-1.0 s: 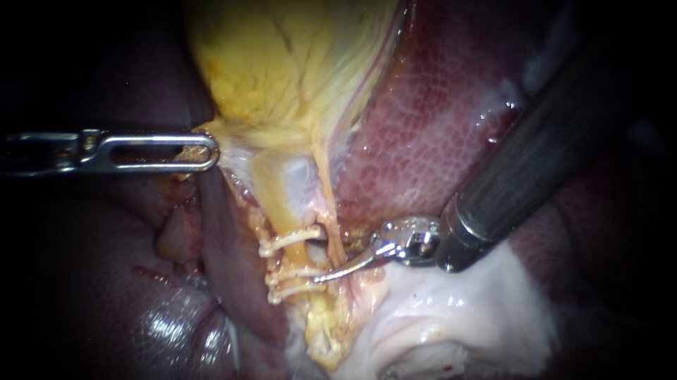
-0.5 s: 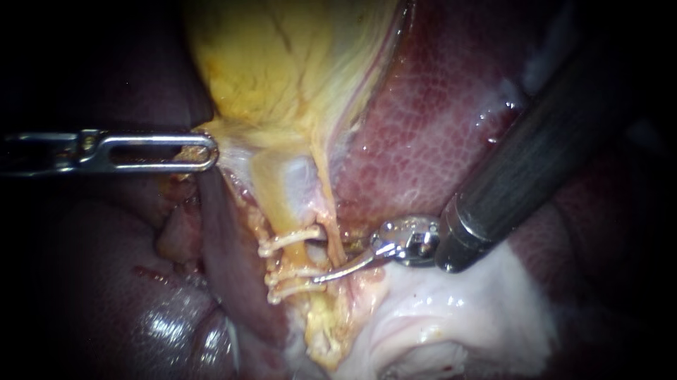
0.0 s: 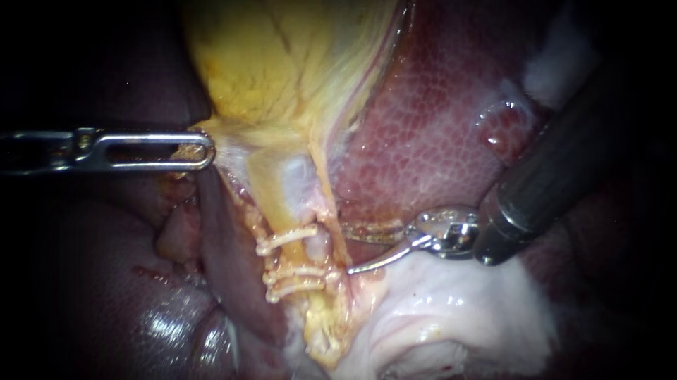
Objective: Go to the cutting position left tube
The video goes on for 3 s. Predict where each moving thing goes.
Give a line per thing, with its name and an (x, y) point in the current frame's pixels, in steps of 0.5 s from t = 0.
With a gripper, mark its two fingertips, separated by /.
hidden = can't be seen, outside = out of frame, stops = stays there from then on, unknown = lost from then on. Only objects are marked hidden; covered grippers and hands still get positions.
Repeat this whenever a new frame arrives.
right gripper: (348, 272)/(341, 229) (354, 273)/(344, 229) (324, 276)/(319, 234) (294, 279)/(295, 240) (278, 292)/(280, 254) (263, 298)/(266, 261) (244, 295)/(245, 258)

